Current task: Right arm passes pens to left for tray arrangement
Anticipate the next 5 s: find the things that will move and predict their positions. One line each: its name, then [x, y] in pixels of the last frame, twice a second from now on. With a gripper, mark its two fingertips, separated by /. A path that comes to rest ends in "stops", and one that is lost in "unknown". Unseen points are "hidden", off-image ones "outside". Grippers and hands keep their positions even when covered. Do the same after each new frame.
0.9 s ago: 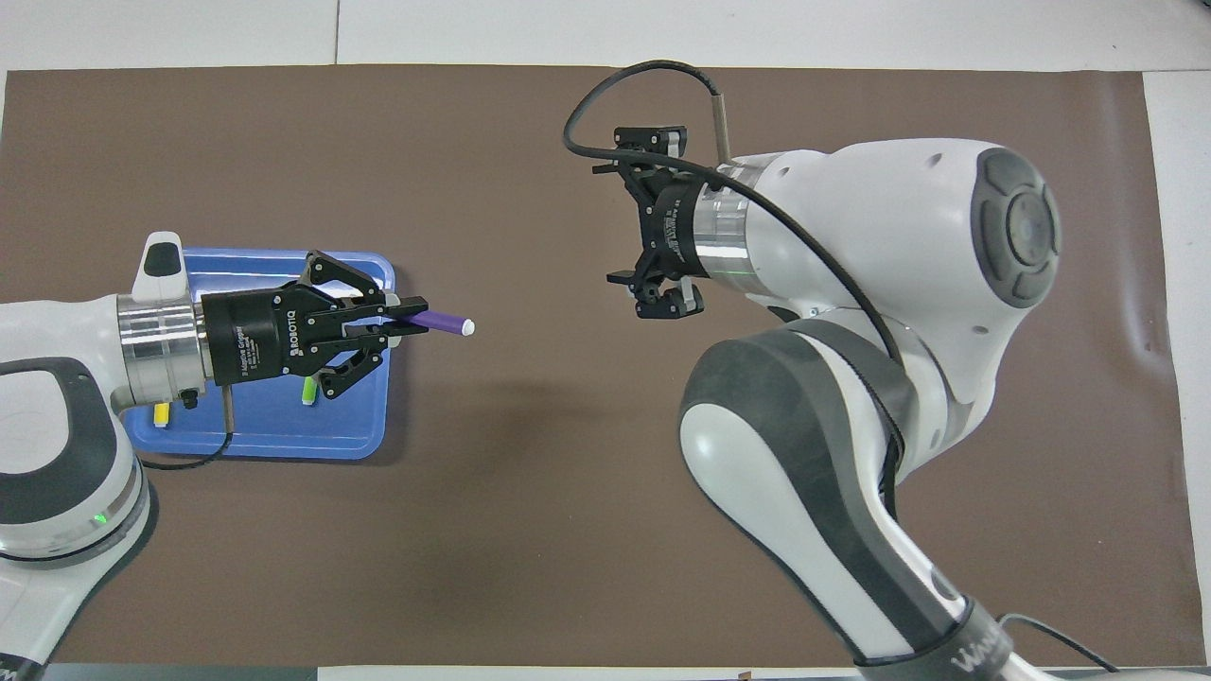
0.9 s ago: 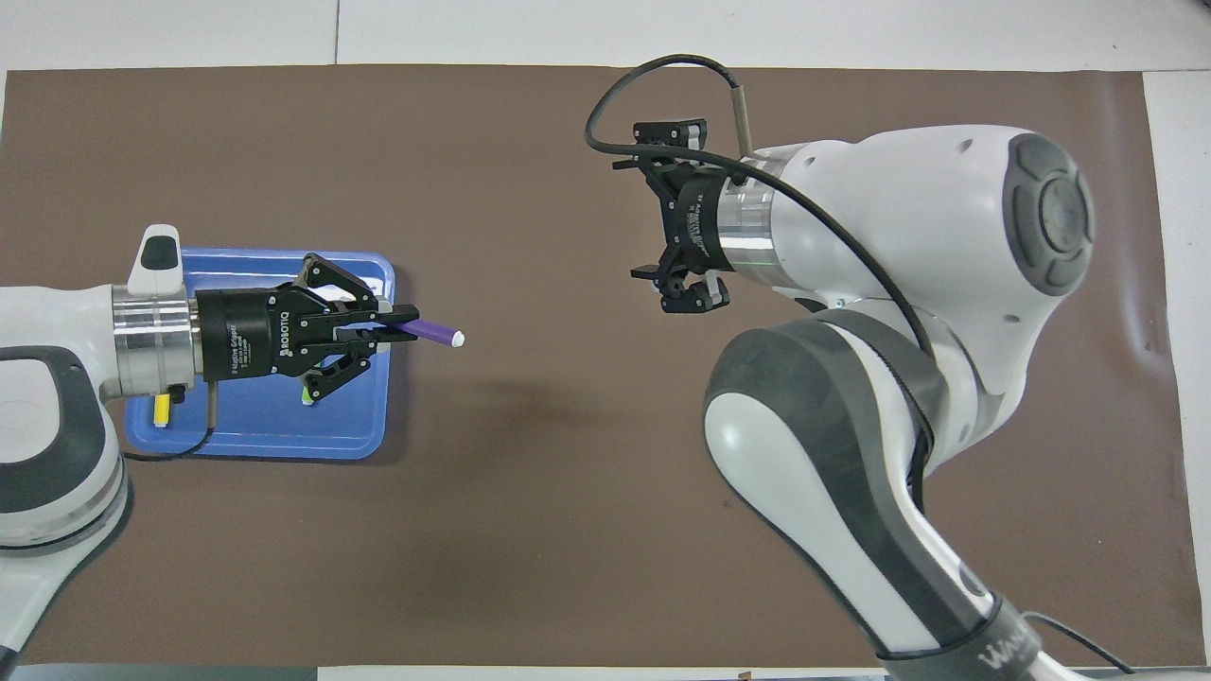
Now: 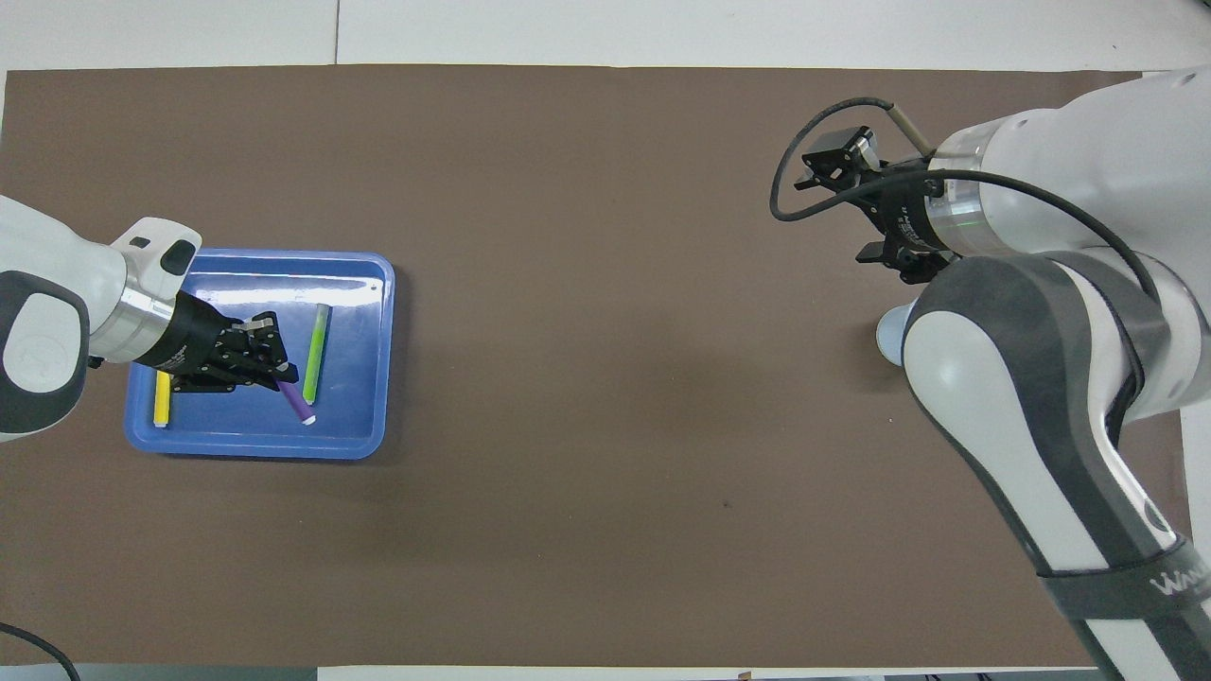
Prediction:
purple pen: [282, 382] [257, 372] stops
robot's left gripper: [249, 380]/[235, 383] [259, 377]/[246, 379] [266, 372]/[236, 375] [271, 343]/[200, 351] [178, 342]/[107, 349] [204, 344]/[136, 351] [215, 353]/[149, 360] [205, 336]/[136, 343] [127, 283]/[35, 297] [115, 338]/[8, 350] [132, 337]/[30, 351]
robot's right gripper: [938, 252]/[866, 206] [1049, 258]/[959, 235] [1083, 273]/[984, 250] [1104, 286]/[1000, 267] [1122, 303]/[1014, 287] [1152, 310]/[1043, 299] [1165, 311]/[1051, 302] [1178, 312]/[1062, 305] [1191, 312]/[1075, 302] [1188, 313]/[1072, 304] [1178, 314]/[1063, 306]

